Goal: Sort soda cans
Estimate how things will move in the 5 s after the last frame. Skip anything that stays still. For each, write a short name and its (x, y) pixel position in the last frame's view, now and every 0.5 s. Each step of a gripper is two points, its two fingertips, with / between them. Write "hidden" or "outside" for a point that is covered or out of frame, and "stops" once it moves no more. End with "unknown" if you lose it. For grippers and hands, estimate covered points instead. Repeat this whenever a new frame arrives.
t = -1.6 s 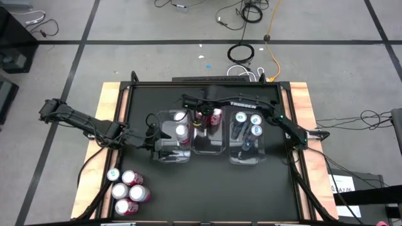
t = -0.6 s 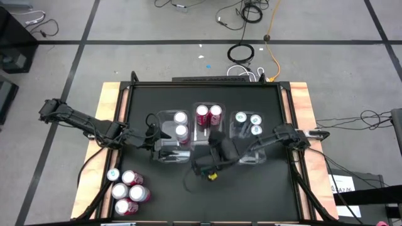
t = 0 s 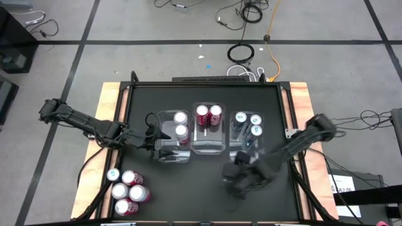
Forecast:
silver and red soda can: (140, 193) (140, 193) (140, 193) (140, 193) (140, 193) (140, 193) (140, 193) (141, 195) (149, 180) (157, 164) (165, 149)
robot's left gripper: (172, 139)/(173, 153) (165, 136)/(167, 152) (148, 157)/(158, 168) (131, 161)/(146, 166) (133, 163)/(146, 173) (144, 172)/(153, 185) (138, 185)/(144, 201) (137, 188)/(142, 206) (138, 191)/(142, 205) (157, 179)/(162, 193) (159, 138)/(168, 150)
robot's right gripper: (226, 185)/(231, 168) (245, 181)/(249, 166) (244, 180)/(248, 165) (245, 181)/(248, 165) (244, 181)/(248, 165) (241, 181)/(247, 168) (236, 181)/(242, 170) stops

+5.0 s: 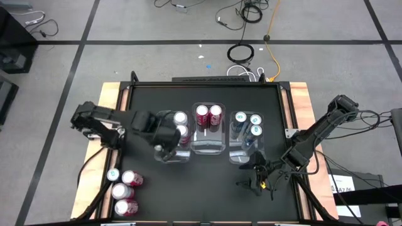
silver and red soda can: (165, 149) (165, 140) (166, 131) (166, 129) (167, 126) (168, 124) stops
robot's left gripper: (159, 138)/(168, 150) (163, 127)/(168, 139) (165, 121)/(167, 133) (165, 116)/(168, 128) (164, 117)/(167, 128) (167, 114)/(170, 128) (160, 113)/(165, 127) (162, 128)/(168, 142) (161, 149)/(169, 162) (155, 162)/(165, 176) (147, 168)/(157, 183)
robot's right gripper: (236, 183)/(239, 168) (236, 181)/(240, 167) (233, 173)/(239, 163) (232, 170)/(238, 161) (232, 170)/(238, 161) (232, 170)/(238, 161) (232, 171)/(238, 160) (233, 172)/(238, 160) (233, 173)/(238, 158) (236, 171)/(240, 155) (236, 171)/(241, 156)

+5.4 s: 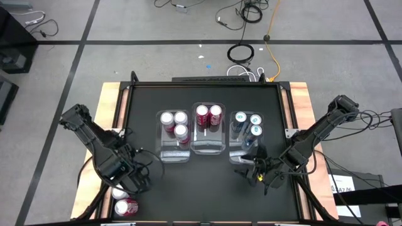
red soda can: hidden (133, 178) (133, 178) (133, 178) (133, 178) (136, 179) (155, 173) (183, 155) (195, 143) (207, 132) (213, 127)
robot's left gripper: (139, 159)/(147, 175) (135, 159)/(140, 176) (128, 161)/(133, 176) (130, 166)/(135, 181) (128, 167)/(134, 183) (129, 170)/(134, 182) (145, 172)/(152, 184) (186, 137)/(192, 149) (207, 123)/(213, 134) (206, 120)/(213, 130) (212, 119)/(219, 129)
robot's right gripper: (234, 170)/(241, 158) (232, 170)/(238, 161) (231, 171)/(237, 162) (227, 174)/(235, 167) (226, 175)/(234, 167) (227, 175)/(234, 167) (227, 176)/(233, 167) (228, 180)/(234, 169) stops

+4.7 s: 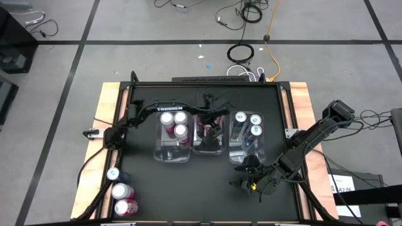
robot's left gripper: (208, 119)/(214, 130) (213, 118)/(220, 129) (217, 117)/(225, 128) (210, 118)/(216, 131) (182, 138)/(187, 155) (152, 154)/(159, 169) (134, 152)/(142, 162) (137, 158)/(145, 167) (135, 165)/(143, 175) (142, 194)/(138, 211) (145, 194)/(145, 211)

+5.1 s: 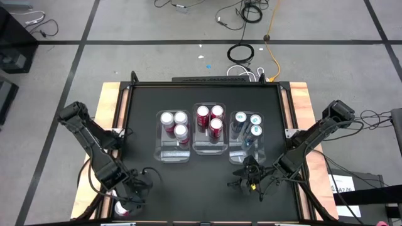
red soda can: (127, 207) (127, 207) (127, 207) (127, 207) (127, 207) (127, 207) (128, 208) (129, 209) (140, 208) (155, 199) (176, 164)
robot's left gripper: (142, 192)/(145, 208) (136, 196)/(149, 202) (135, 197)/(150, 200) (124, 205)/(141, 210) (118, 208)/(134, 214) (115, 205)/(131, 212) (117, 206)/(132, 213) (120, 207)/(135, 214) (128, 210)/(141, 217) (149, 197)/(161, 204) (180, 165)/(190, 177)
robot's right gripper: (227, 184)/(233, 174) (227, 184)/(233, 174) (231, 192)/(234, 180) stops

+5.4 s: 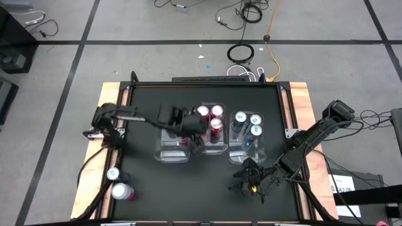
red soda can: (192, 136) (200, 130) (202, 129) stops
robot's left gripper: (192, 129)/(200, 141) (196, 123)/(200, 136) (199, 121)/(202, 134) (202, 119)/(205, 132) (200, 118)/(204, 133) (191, 119)/(199, 133) (180, 147)/(192, 161) (165, 168)/(181, 179) (152, 180)/(167, 191) (129, 180)/(145, 190) (112, 184)/(128, 192)

